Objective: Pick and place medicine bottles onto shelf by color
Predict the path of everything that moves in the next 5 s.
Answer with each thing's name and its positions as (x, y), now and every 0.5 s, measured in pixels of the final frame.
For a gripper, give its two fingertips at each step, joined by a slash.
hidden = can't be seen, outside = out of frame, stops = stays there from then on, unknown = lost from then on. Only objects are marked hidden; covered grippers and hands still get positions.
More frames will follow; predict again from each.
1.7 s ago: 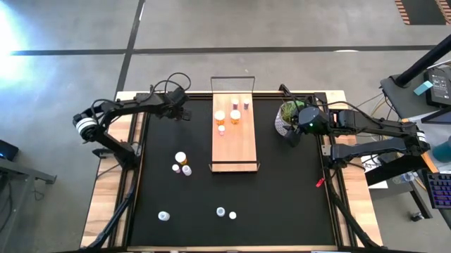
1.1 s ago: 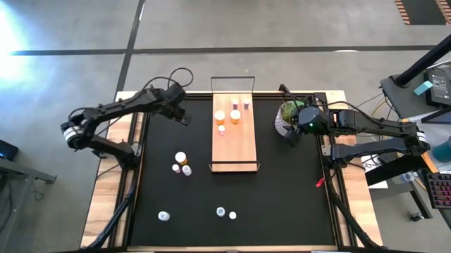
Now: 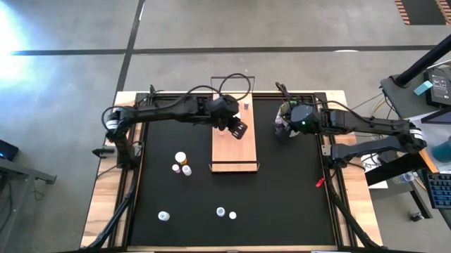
right gripper: (279, 117)/(273, 126) (265, 123)/(263, 133) (266, 122)/(265, 133) (275, 118)/(274, 129) (278, 120)/(276, 130) (277, 121)/(276, 131) (280, 122)/(280, 132) (291, 121)/(291, 131) stops

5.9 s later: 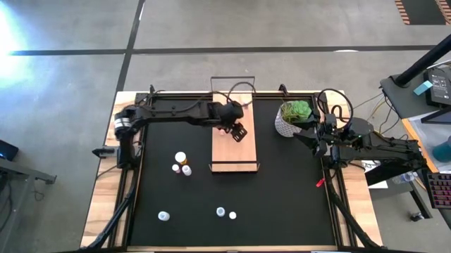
white medicine bottle: (187, 170) (187, 170) hidden hidden hidden hidden hidden (193, 152) (205, 142) (222, 131) (227, 139)
left gripper: (227, 131)/(236, 122) (201, 145)/(210, 137) (188, 154)/(199, 149) (185, 160)/(197, 158) (182, 165)/(195, 168) (182, 164)/(195, 167) (185, 160)/(196, 159) (188, 155)/(196, 152) (201, 144)/(208, 139) (218, 134)/(224, 127) (224, 141)/(229, 134)

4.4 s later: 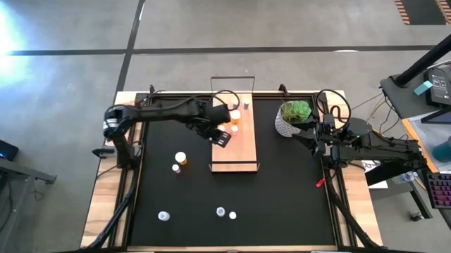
white medicine bottle: (221, 129) (226, 137) (231, 145) (231, 147) (230, 147) hidden (230, 146) stops
left gripper: (217, 132)/(223, 126) (223, 139)/(228, 133) (228, 147)/(232, 140) (228, 148)/(233, 140) (227, 149)/(233, 140) (222, 147)/(233, 140) (221, 146)/(233, 141) (221, 144)/(233, 142) (221, 142)/(234, 142) stops

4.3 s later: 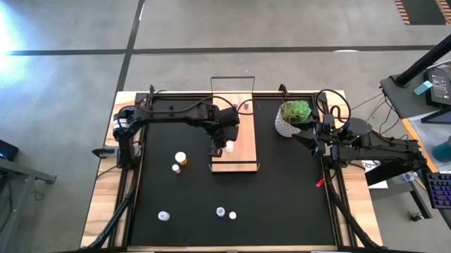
left gripper: (221, 141)/(234, 143) (221, 140)/(234, 141) (221, 140)/(233, 139) (217, 143)/(229, 140) (198, 160)/(210, 157) (180, 177)/(193, 174) (173, 194)/(184, 188) (165, 211)/(175, 203) (161, 219)/(168, 212) (158, 207)/(165, 200) (165, 183)/(172, 178)

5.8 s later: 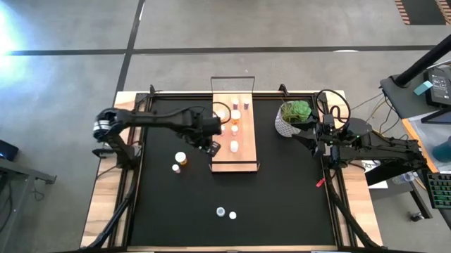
left gripper: (208, 141)/(214, 135) (212, 143)/(218, 137) (216, 145)/(222, 139) (218, 146)/(225, 140) (218, 147)/(226, 140) (217, 148)/(226, 139) (215, 141)/(224, 131) (197, 142)/(207, 134) (181, 152)/(193, 147) (176, 161)/(188, 156) (173, 167)/(185, 162)

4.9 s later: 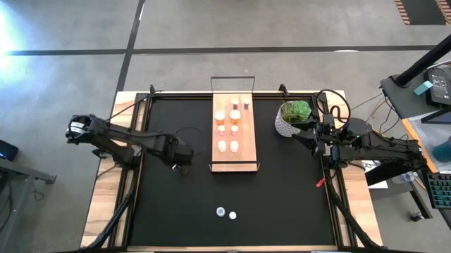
small pink bottle with white cap: (176, 169) hidden hidden hidden hidden hidden hidden (202, 194) hidden hidden hidden
left gripper: (173, 167)/(185, 162) (172, 170)/(183, 164) (173, 170)/(180, 166) (175, 170)/(181, 166) (182, 174)/(188, 170) (196, 187)/(202, 184) (198, 190)/(204, 191) (198, 191)/(204, 194) (202, 193)/(207, 197) (207, 195)/(211, 199) (209, 196)/(213, 200)

